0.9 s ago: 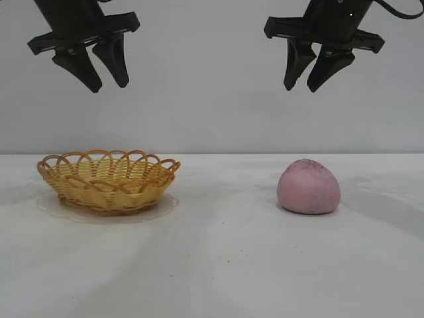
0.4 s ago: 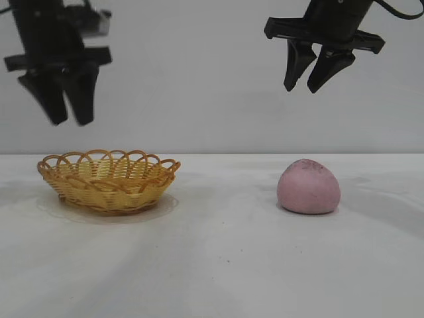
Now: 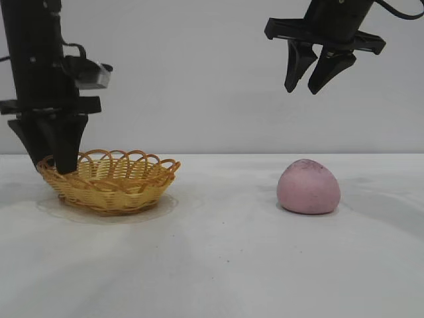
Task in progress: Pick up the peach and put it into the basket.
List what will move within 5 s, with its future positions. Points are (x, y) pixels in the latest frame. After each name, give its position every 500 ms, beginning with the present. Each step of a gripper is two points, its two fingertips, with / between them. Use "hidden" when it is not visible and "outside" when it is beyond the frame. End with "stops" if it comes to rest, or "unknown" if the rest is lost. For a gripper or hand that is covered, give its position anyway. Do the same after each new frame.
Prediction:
yellow wicker basket: (109, 182) (162, 168) (180, 167) (178, 177) stops
pink peach: (309, 187) (309, 187) (309, 187) (309, 187) (309, 187) (309, 187) (309, 187) (309, 187) (309, 187) (309, 187) (272, 165)
left gripper: (41, 170)/(67, 172) (95, 166)/(109, 160) (110, 168)/(120, 154) (94, 180)/(119, 162) (42, 136)/(70, 127) (0, 122)/(19, 118) outside outside outside outside outside
right gripper: (289, 91)/(313, 93) (289, 92)/(314, 94) (290, 93)/(314, 95) (290, 93)/(314, 95) (290, 93)/(314, 95) (290, 96)/(314, 98) (289, 103)/(313, 105) (289, 108)/(314, 110) (294, 115)/(319, 117) (297, 126)/(323, 130) (265, 121)/(288, 122)

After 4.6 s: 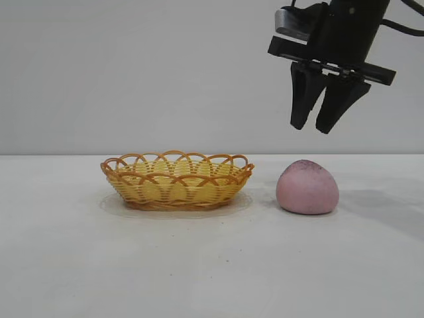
pink peach: (309, 187) (263, 159) (218, 130) (180, 171) (177, 175) stops
right gripper: (297, 129)/(324, 133) (257, 119)/(279, 119) (217, 109)/(234, 105) (178, 145)/(197, 143) (187, 97)/(222, 108) (351, 129)/(381, 134) (379, 52)/(407, 57) outside outside outside outside

